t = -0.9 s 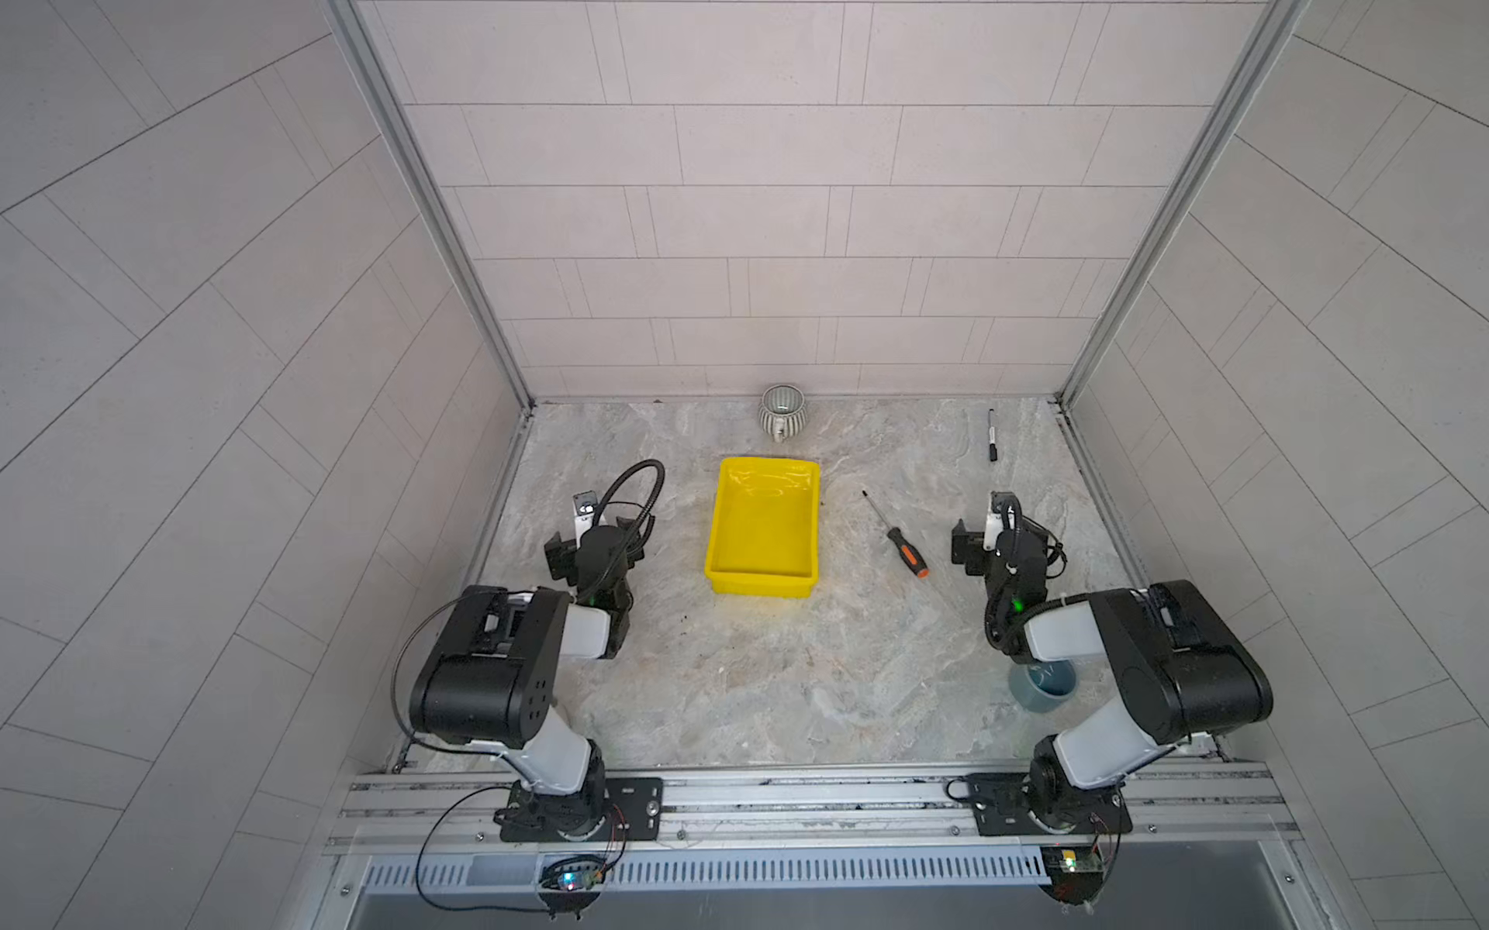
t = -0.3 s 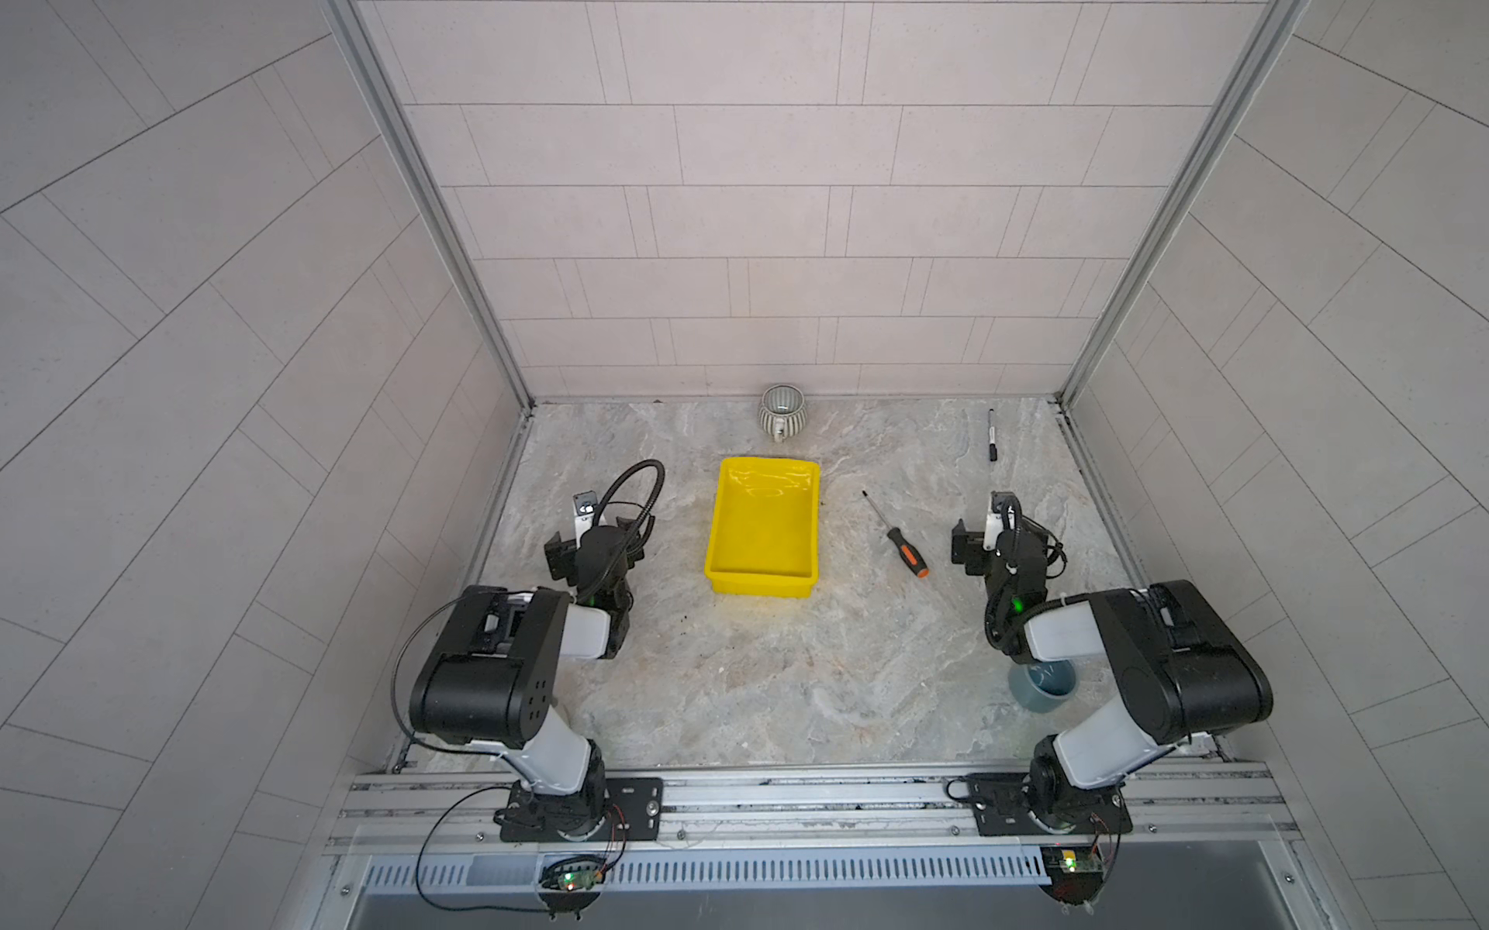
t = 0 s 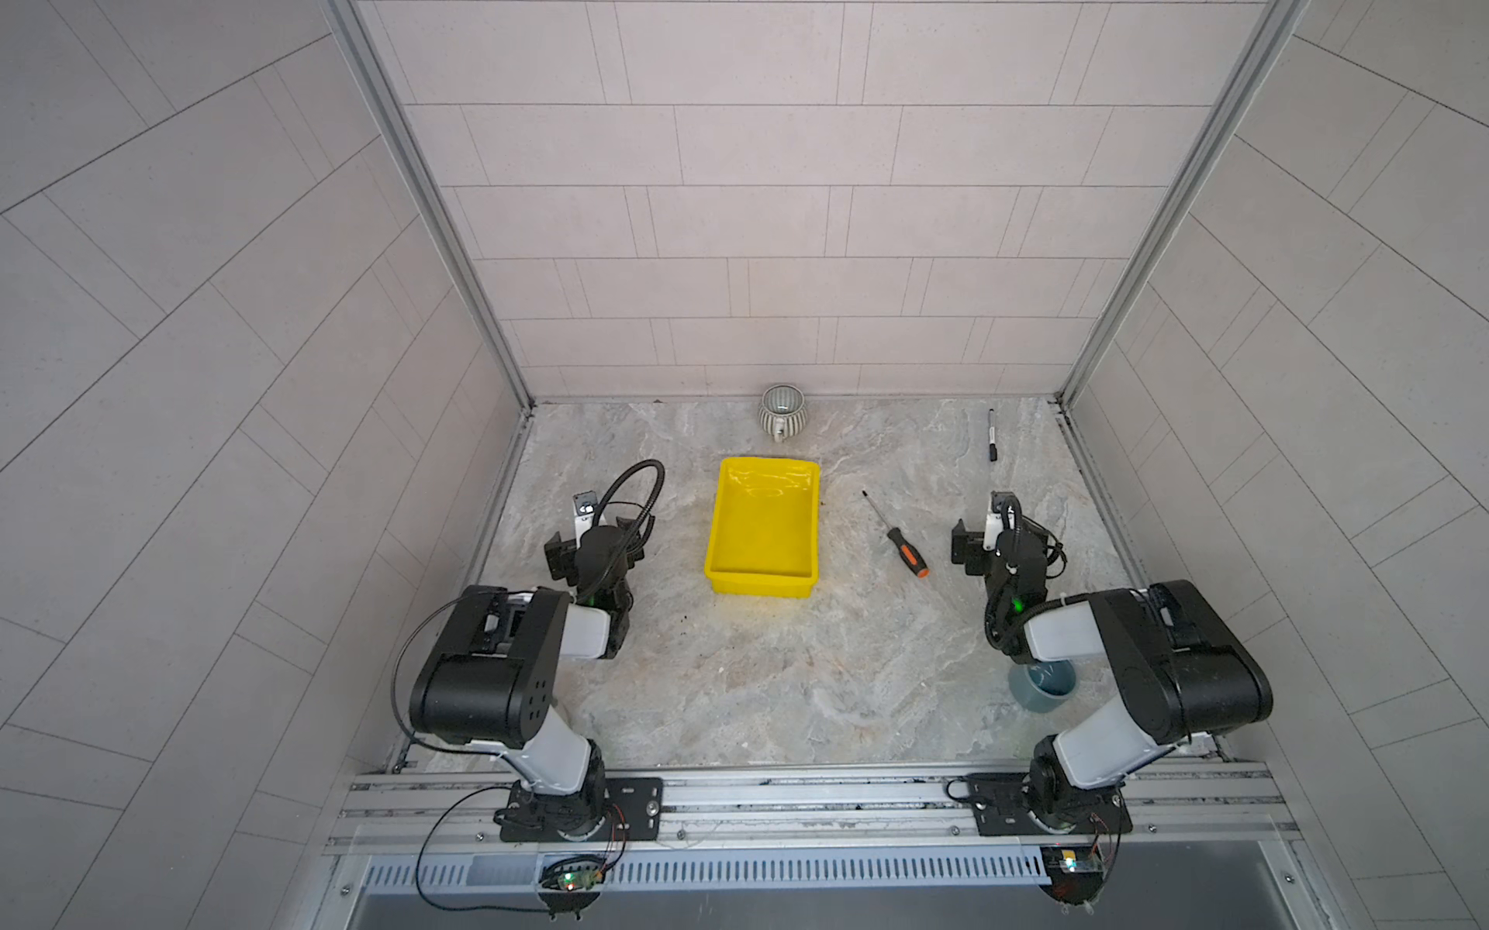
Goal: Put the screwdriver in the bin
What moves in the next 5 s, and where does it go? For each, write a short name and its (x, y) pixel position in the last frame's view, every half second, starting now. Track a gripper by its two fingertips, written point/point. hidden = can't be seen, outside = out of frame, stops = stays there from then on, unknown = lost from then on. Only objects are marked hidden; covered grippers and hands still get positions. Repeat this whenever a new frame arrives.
screwdriver with black and orange handle: (898, 537) (898, 537) (898, 537) (898, 537) (898, 537) (898, 537) (898, 537) (898, 537) (895, 545) (838, 534) (756, 525)
left gripper: (558, 535)/(649, 516) (558, 539)/(651, 523) (544, 512)/(631, 502) (566, 562)/(646, 562) (573, 579)/(646, 581) (601, 580)/(665, 582) (614, 579)/(675, 581) stops
right gripper: (961, 521)/(1045, 530) (961, 521)/(1045, 530) (986, 502)/(1074, 525) (983, 568)/(1067, 589) (944, 547)/(1020, 556) (907, 536)/(966, 536) (893, 535)/(938, 532) (893, 539)/(917, 535) (889, 550)/(909, 544) (832, 545)/(850, 541) (749, 539)/(765, 537)

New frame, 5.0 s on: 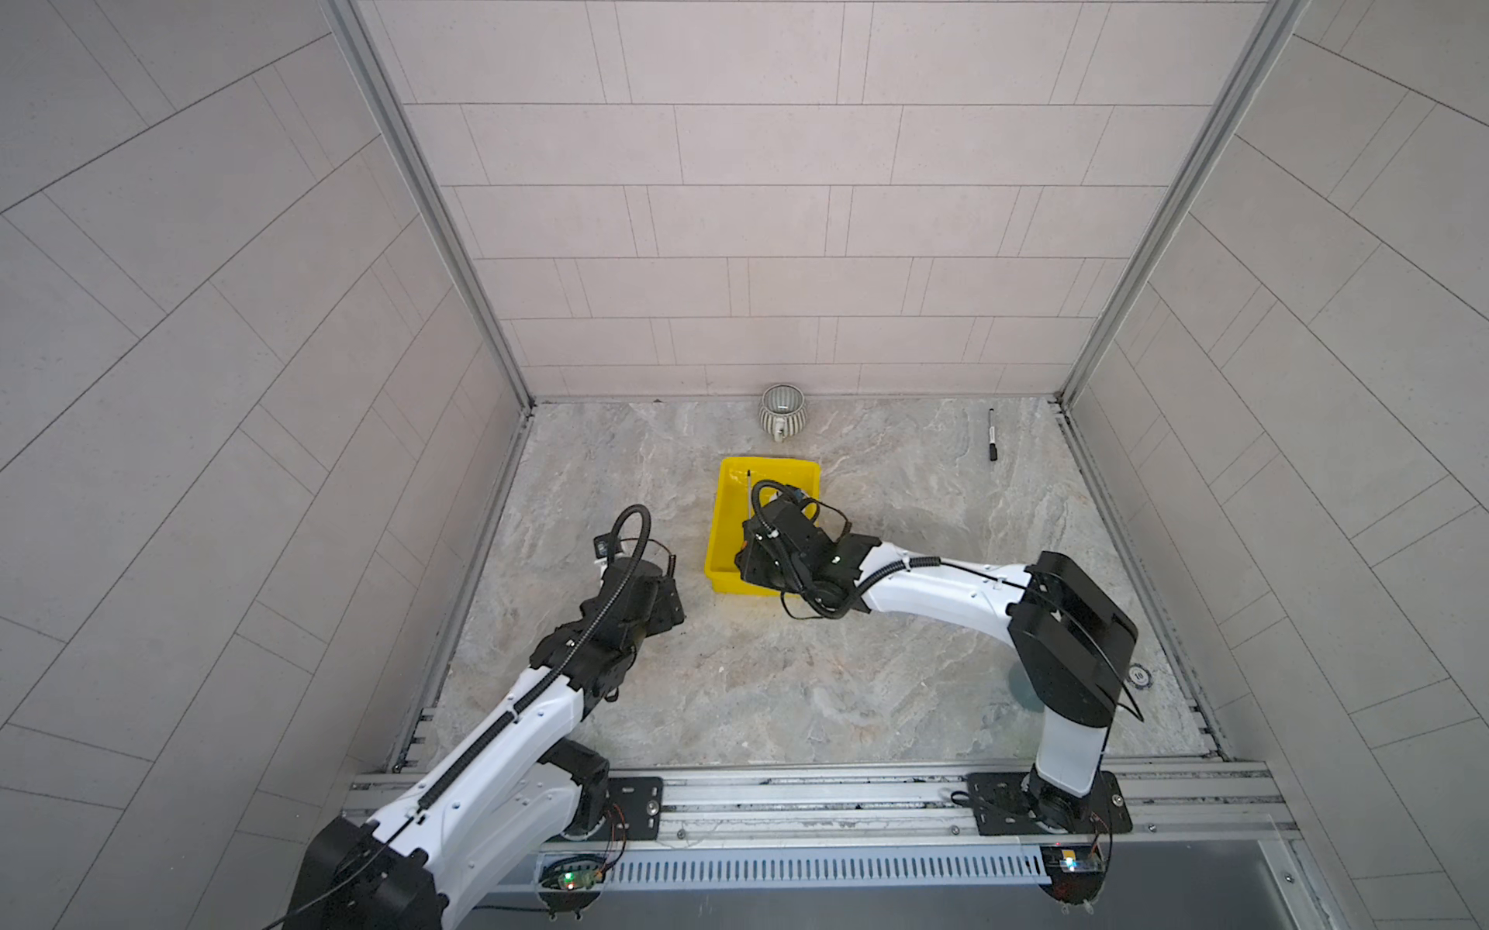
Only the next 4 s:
left gripper: (612, 574)/(672, 574) (612, 574)/(671, 574) (612, 574)/(670, 574) (612, 574)/(670, 574) (612, 577)/(672, 574) (599, 552)/(674, 554) (583, 533)/(666, 535) (568, 529)/(655, 523) (563, 531)/(657, 518)
right gripper: (749, 539)/(765, 537) (740, 536)/(758, 534) (735, 535)/(754, 532) (738, 539)/(756, 537) (728, 537)/(775, 537) (882, 525)/(951, 525) (974, 524)/(1052, 525) (971, 530)/(1043, 534) (967, 525)/(1039, 531)

